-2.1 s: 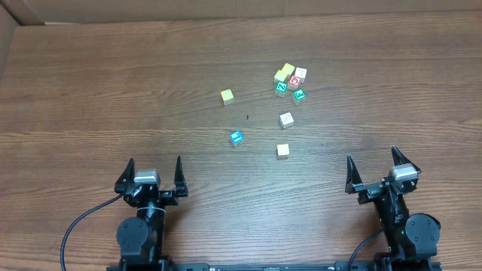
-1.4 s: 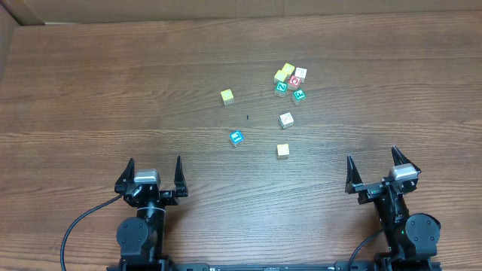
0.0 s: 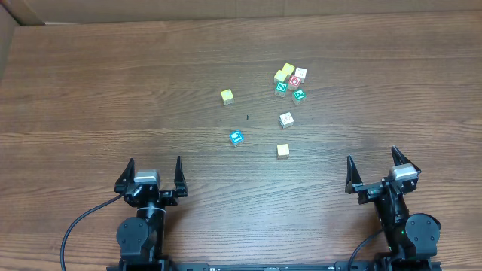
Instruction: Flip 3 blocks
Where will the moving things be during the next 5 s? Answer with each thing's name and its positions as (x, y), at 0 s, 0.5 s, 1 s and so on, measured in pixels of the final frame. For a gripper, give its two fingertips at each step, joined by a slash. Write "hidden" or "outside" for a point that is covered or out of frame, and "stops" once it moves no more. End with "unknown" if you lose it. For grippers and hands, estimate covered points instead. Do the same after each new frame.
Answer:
robot's left gripper: (135, 161)/(175, 158) (135, 161)/(175, 158) (139, 159)/(179, 159) (161, 158)/(196, 163) (144, 147)/(187, 159) (138, 114)/(185, 122) (165, 109)/(201, 100) (168, 125)/(197, 116) (158, 117)/(196, 108) (154, 111)/(192, 103) (154, 111)/(192, 103)
robot's right gripper: (349, 157)/(391, 148) (349, 157)/(391, 148) (350, 156)/(391, 148) (345, 158)/(386, 146) (365, 159)/(414, 143) (356, 119)/(399, 105) (314, 106)/(340, 117) (292, 128)/(317, 134) (267, 147)/(296, 146) (267, 145)/(295, 145) (267, 148)/(300, 147)

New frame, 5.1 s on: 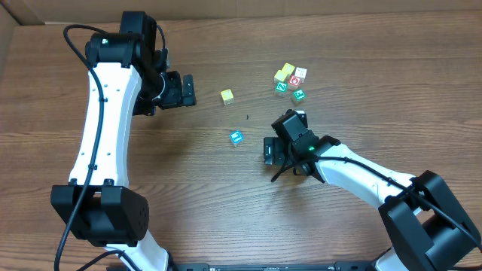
robot's right gripper: (268, 149)/(301, 148) (272, 108)/(303, 108) (269, 142)/(290, 141) (275, 152)/(290, 151) (277, 153)/(287, 152) (273, 154)/(286, 153) (270, 152)/(285, 151) (267, 142)/(301, 144) (270, 122)/(283, 123) (269, 138)/(283, 138) (270, 147)/(285, 147)

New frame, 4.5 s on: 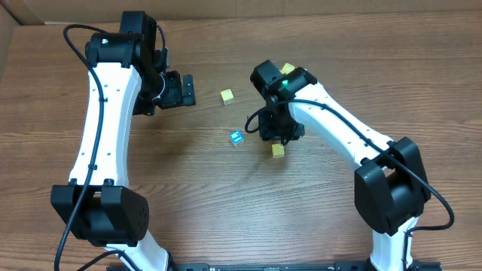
yellow wooden block: (278, 151) (278, 151) (277, 158) (268, 170) (262, 177) stops
robot's right gripper: (269, 138)/(283, 138) (270, 147)/(285, 147) (271, 154)/(280, 154) (262, 177)/(272, 177) (253, 174)/(269, 174) (253, 147)/(276, 147) (268, 114)/(289, 113) (275, 108)/(293, 106) (280, 115)/(297, 112) (278, 119)/(296, 116) (279, 119)/(295, 116)

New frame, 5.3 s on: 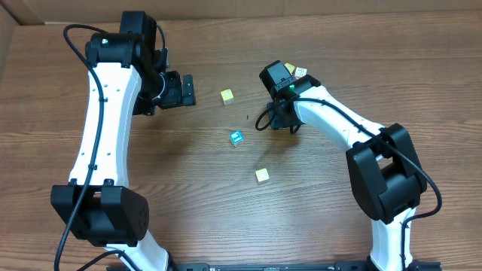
white picture block: hidden hidden hidden hidden (289, 139) (286, 157) (278, 171) (274, 176) (274, 176) (274, 176) hidden
robot's right gripper: (279, 120)/(295, 117) (278, 121)/(294, 117) (281, 121)/(294, 117) (281, 123)/(290, 120) (285, 134)/(294, 131) (281, 157)/(290, 156) (270, 171)/(284, 169) (264, 170)/(285, 168) (287, 165)/(287, 165) (288, 186)/(288, 186) (282, 195)/(282, 195)

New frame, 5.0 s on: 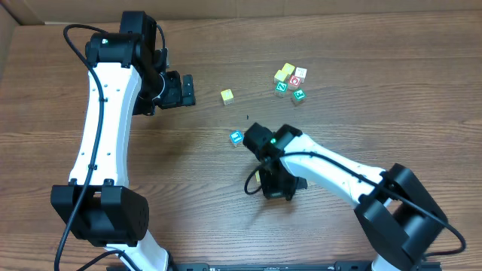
robot's right gripper: (282, 195)/(282, 195) (281, 190)/(281, 190) (277, 188)/(277, 188) (276, 187)/(276, 187) (274, 185)/(274, 185) (274, 186)/(274, 186) (273, 185)/(273, 185) (276, 186)/(276, 186) (287, 162)/(287, 162) (284, 166)/(284, 166) (278, 170)/(278, 170)

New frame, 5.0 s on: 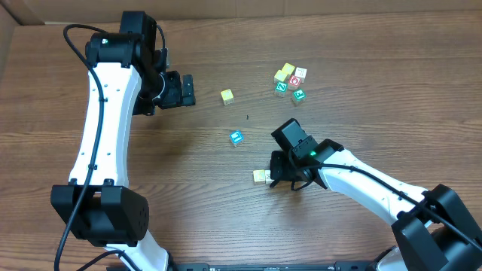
robot's left gripper: (153, 110)/(191, 102) (153, 110)/(191, 102) (153, 110)/(191, 102) (153, 110)/(191, 102) (153, 110)/(191, 102) (153, 110)/(191, 102) (153, 110)/(191, 102) (153, 110)/(191, 102) (153, 110)/(191, 102) (153, 110)/(191, 102) (184, 104)/(212, 91)
robot's right gripper: (278, 170)/(278, 170) (273, 155)/(273, 155) (252, 155)/(252, 155) (255, 158)/(255, 158) (255, 165)/(255, 165) (256, 166)/(256, 166) (257, 167)/(257, 167) (255, 154)/(257, 154) (319, 107)/(351, 123) (368, 102)/(395, 126) (368, 102)/(395, 126)

